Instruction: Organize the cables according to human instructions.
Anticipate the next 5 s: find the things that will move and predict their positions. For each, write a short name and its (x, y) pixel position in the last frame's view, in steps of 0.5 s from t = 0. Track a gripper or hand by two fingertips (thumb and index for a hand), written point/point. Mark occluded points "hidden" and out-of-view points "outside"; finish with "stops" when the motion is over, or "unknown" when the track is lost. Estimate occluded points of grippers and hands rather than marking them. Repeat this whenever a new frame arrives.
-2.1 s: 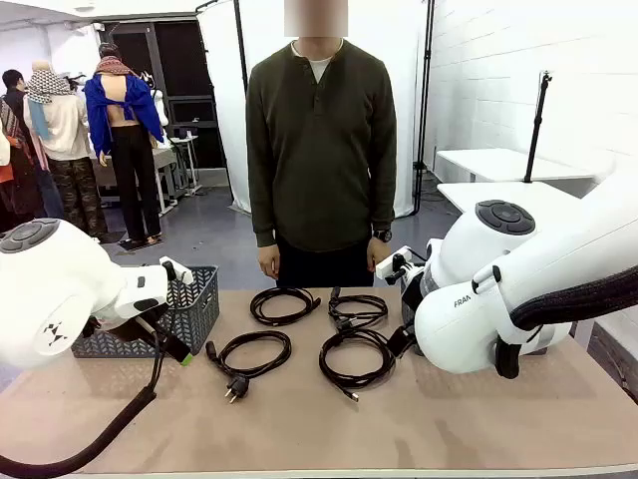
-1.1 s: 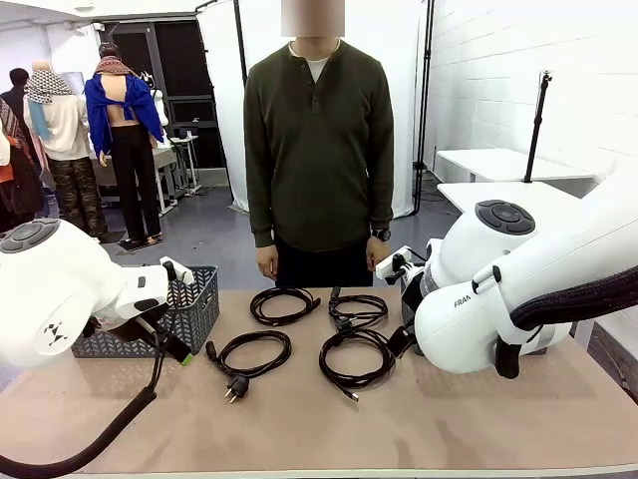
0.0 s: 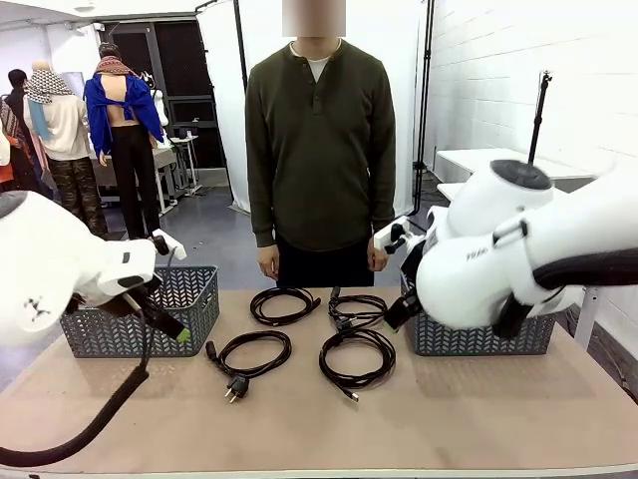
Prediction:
hand on the left: (276, 273)/(276, 278) (276, 273)/(276, 278) (277, 273)/(277, 278) (278, 273)/(277, 278) (279, 273)/(278, 278) (284, 271)/(283, 277) (290, 270)/(289, 276) (297, 269)/(296, 275) (292, 271)/(290, 277) (280, 276)/(279, 282) (279, 276)/(278, 282)
hand on the right: (370, 267)/(375, 270) (370, 267)/(374, 270) (371, 267)/(376, 270) (372, 267)/(376, 270) (390, 267)/(396, 270) (430, 256)/(451, 258) (437, 255)/(463, 258) stops
robot's left gripper: (184, 338)/(156, 317) (154, 316)/(140, 292) (130, 317)/(125, 293) stops
robot's right gripper: (422, 307)/(391, 329) (437, 280)/(415, 304) (444, 277)/(434, 303) (446, 279)/(439, 303) (449, 278)/(441, 304) (449, 278)/(441, 303) (449, 279)/(440, 304) (450, 279)/(441, 304) (450, 279)/(441, 304) (431, 281)/(412, 303) (393, 285)/(362, 300)

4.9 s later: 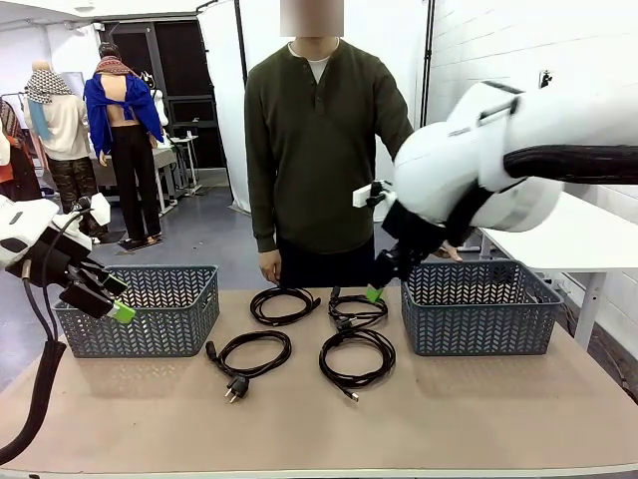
robot's right gripper: (399, 281)/(370, 298) (376, 300)/(343, 312) (378, 293)/(345, 305) (375, 298)/(339, 307) (351, 314)/(312, 318) (346, 329)/(306, 328) (344, 327)/(304, 326) (347, 336)/(306, 333) (346, 343)/(305, 340) (344, 343)/(303, 340) (349, 353)/(308, 351)

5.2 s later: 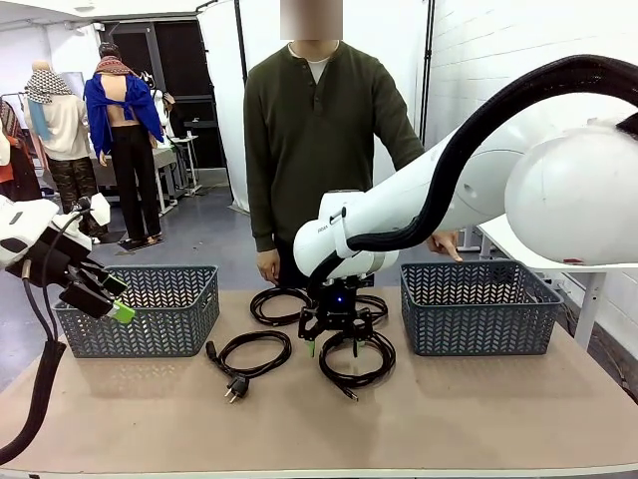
coiled black USB cable: (357, 360) (357, 360) (357, 360) (358, 360) (359, 358) (358, 353) (359, 342) (360, 327) (360, 311) (359, 303) (364, 300)
hand on the right: (434, 249)/(462, 260) (434, 250)/(462, 260) (434, 250)/(462, 260) (434, 250)/(462, 260) (434, 251)/(462, 260) (434, 251)/(462, 260) (435, 252)/(462, 260) (404, 258)/(420, 263) (373, 265)/(378, 267) stops
robot's right gripper: (353, 356)/(312, 355) (349, 358)/(309, 357) (347, 358)/(307, 358) (341, 362)/(312, 363) (329, 358)/(321, 358) (326, 355)/(320, 355) (329, 342)/(323, 342) (319, 341)/(314, 343) (346, 321)/(343, 324) stops

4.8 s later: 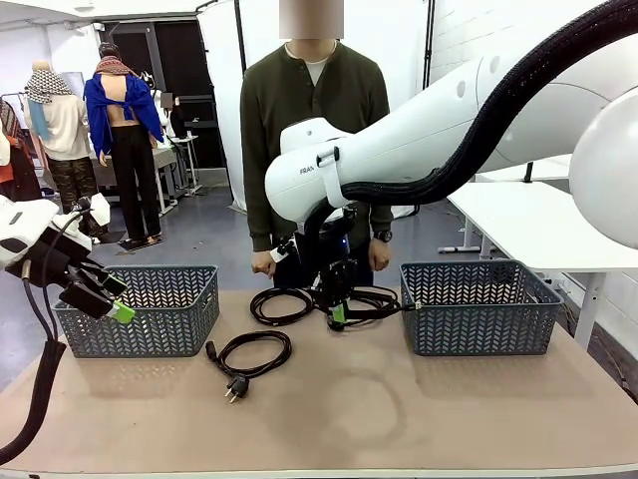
coiled black USB cable: (360, 304) (376, 289) (396, 269) (441, 257) (458, 265) (462, 266) (462, 266) (467, 264) (476, 264) (475, 271) (473, 292)
robot's right gripper: (344, 317)/(341, 320) (353, 307)/(349, 310) (383, 284)/(380, 287) (427, 273)/(425, 276) (450, 280)/(449, 283) (451, 281)/(450, 284) (451, 281)/(450, 284) (458, 279)/(457, 282) (474, 277)/(473, 280) (472, 284)/(472, 287) (470, 289)/(470, 292)

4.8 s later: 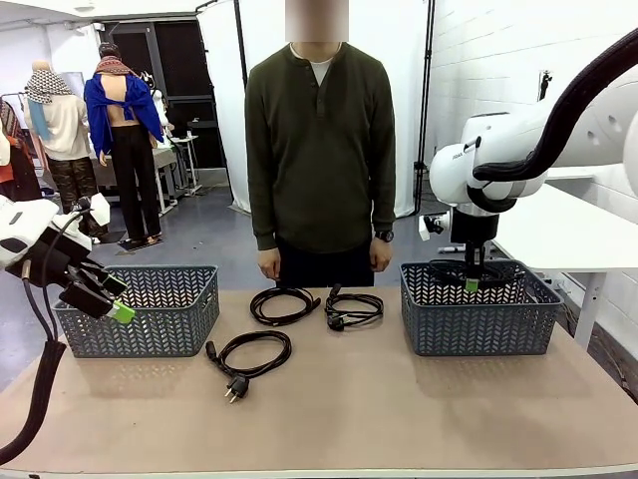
coiled black USB cable: (474, 274) (473, 319) stops
hand on the left: (277, 273)/(276, 278) (278, 273)/(276, 278) (279, 273)/(277, 278) (279, 274)/(277, 279) (278, 274)/(276, 279) (277, 275)/(275, 280) (276, 276)/(274, 281) (275, 276)/(273, 281) (258, 278)/(255, 286) (215, 266)/(201, 274) (197, 259)/(173, 264)
hand on the right: (372, 267)/(376, 271) (373, 267)/(377, 271) (374, 267)/(378, 271) (374, 268)/(378, 272) (374, 268)/(378, 272) (373, 269)/(377, 273) (372, 270)/(376, 274) (370, 270)/(375, 274) (372, 270)/(377, 274) (379, 270)/(382, 274) (396, 267)/(400, 273)
robot's right gripper: (471, 288)/(471, 291) (470, 283)/(470, 293) (471, 271)/(471, 290) (472, 271)/(473, 290) (471, 269)/(470, 288) (450, 262)/(441, 281) (428, 266)/(414, 289) (414, 280)/(398, 305) (413, 289)/(397, 314) stops

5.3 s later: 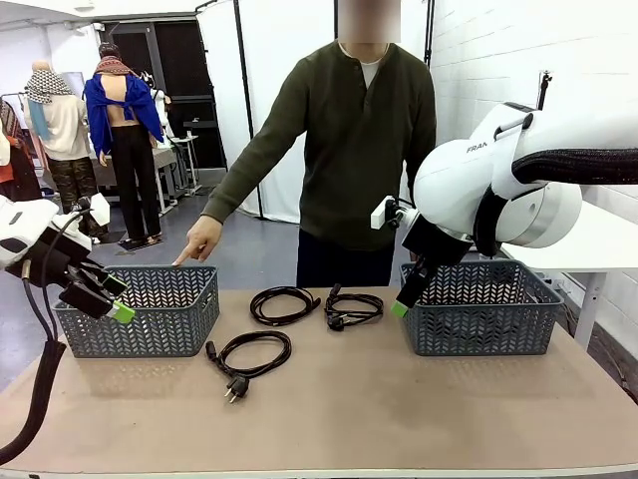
hand on the right: (411, 265)/(415, 271) (402, 267)/(406, 273) (378, 268)/(382, 273) (373, 268)/(376, 272) stops
robot's left gripper: (130, 317)/(124, 292) (130, 317)/(124, 292) (139, 321)/(141, 291) (156, 326)/(176, 296) (171, 339)/(197, 311) (173, 340)/(199, 312) (175, 343)/(202, 315) (187, 365)/(218, 338) (203, 367)/(232, 342) (207, 368)/(236, 344) (208, 372)/(237, 349)

